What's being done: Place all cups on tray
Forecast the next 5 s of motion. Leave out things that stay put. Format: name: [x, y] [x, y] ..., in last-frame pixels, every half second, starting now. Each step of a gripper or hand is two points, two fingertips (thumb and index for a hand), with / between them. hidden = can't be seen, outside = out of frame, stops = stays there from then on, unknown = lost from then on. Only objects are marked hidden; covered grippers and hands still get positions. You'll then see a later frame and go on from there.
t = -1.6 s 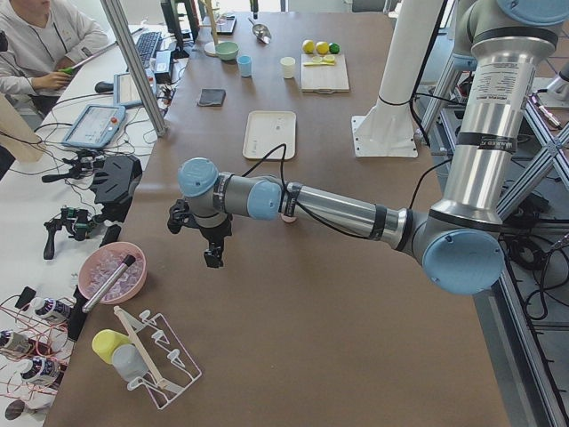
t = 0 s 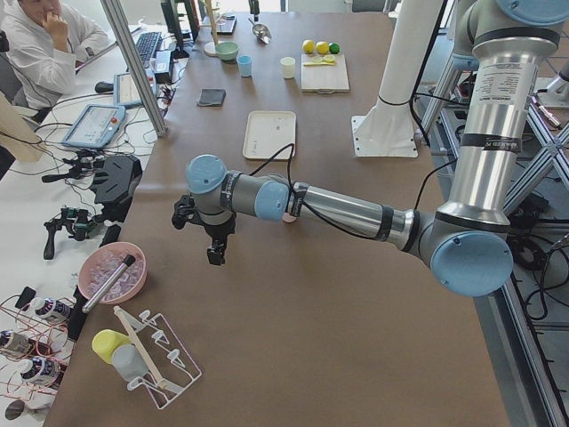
cream cup: [288, 68] [288, 68] [288, 68] [288, 68] [288, 68] [288, 68] [286, 69] [279, 73] [272, 78] [275, 95] [279, 106]
pink cup: [289, 210] [289, 210] [289, 210] [289, 210] [289, 210] [289, 210] [289, 210] [289, 210] [289, 210] [289, 210] [285, 199]
hand on the left: [50, 15]/[49, 12] [40, 19]/[39, 16] [30, 22]/[28, 19] [23, 24]/[22, 21] [18, 26]/[17, 22] [31, 22]/[31, 17] [40, 20]/[41, 14] stops
robot's left gripper: [222, 262]/[231, 234] [223, 254]/[233, 228] [225, 250]/[235, 224] [230, 245]/[237, 219] [238, 239]/[243, 214] [238, 238]/[243, 213] [240, 236]/[244, 212] [261, 224]/[262, 205] [285, 226]/[286, 208] [289, 224]/[291, 207] [289, 215]/[289, 211]
robot's right gripper: [256, 23]/[252, 15] [261, 27]/[256, 19] [263, 30]/[258, 22] [270, 38]/[266, 31] [281, 51]/[277, 45] [285, 62]/[282, 55] [284, 65]/[282, 61] [279, 66]/[279, 66] [269, 75]/[269, 75] [271, 95]/[271, 95] [277, 104]/[277, 103]

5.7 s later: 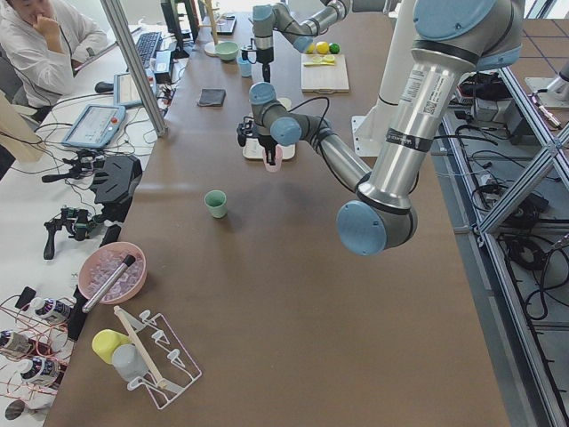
blue cup: [244, 66] [244, 66] [244, 66] [244, 66] [244, 70] [242, 77] [244, 85] [255, 98] [264, 109] hidden hidden
pink cup: [273, 159] [274, 151] [275, 143] stops
green cup: [216, 204] [216, 204] [216, 204] [216, 204] [216, 204] [216, 204] [216, 202] [217, 198] [218, 192] [227, 150] [242, 144]
robot's left gripper: [273, 167]/[273, 166] [273, 145]/[273, 145] [275, 144]/[275, 143] [275, 146]/[275, 137] [256, 152]/[257, 135] [220, 188]/[227, 169] [202, 216]/[209, 196] [212, 218]/[218, 200] [215, 198]/[216, 195] [225, 155]/[225, 154] [250, 142]/[250, 141]
robot's right gripper: [267, 94]/[267, 88] [248, 68]/[247, 61] [241, 59]/[240, 51] [245, 60]/[244, 53] [248, 64]/[248, 59] [242, 68]/[242, 67] [246, 85]/[246, 85] [259, 100]/[259, 100] [264, 106]/[264, 106] [259, 105]/[260, 99] [247, 83]/[249, 76]

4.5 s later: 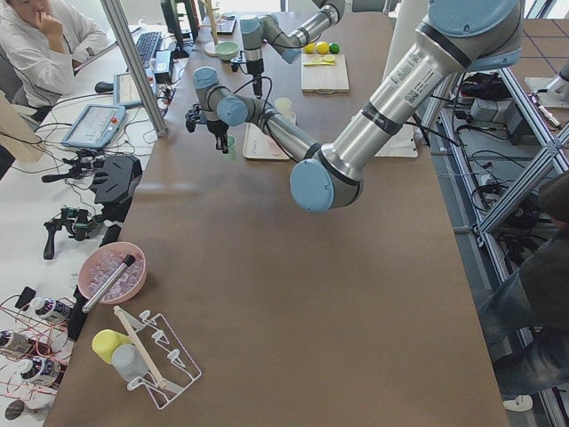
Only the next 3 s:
green cup: [228, 148] [243, 144] [258, 141] stops
robot's left gripper: [227, 153]/[227, 153] [251, 142]/[251, 141] [257, 144]/[257, 139] [241, 150]/[243, 134] [215, 195]/[223, 177] [200, 252]/[214, 230] [222, 266]/[231, 239]
robot's right gripper: [258, 104]/[259, 98] [247, 82]/[248, 75] [247, 64]/[247, 57] [245, 54]/[245, 48] [243, 42]/[242, 34] [245, 33]/[243, 26] [247, 31]/[246, 23]

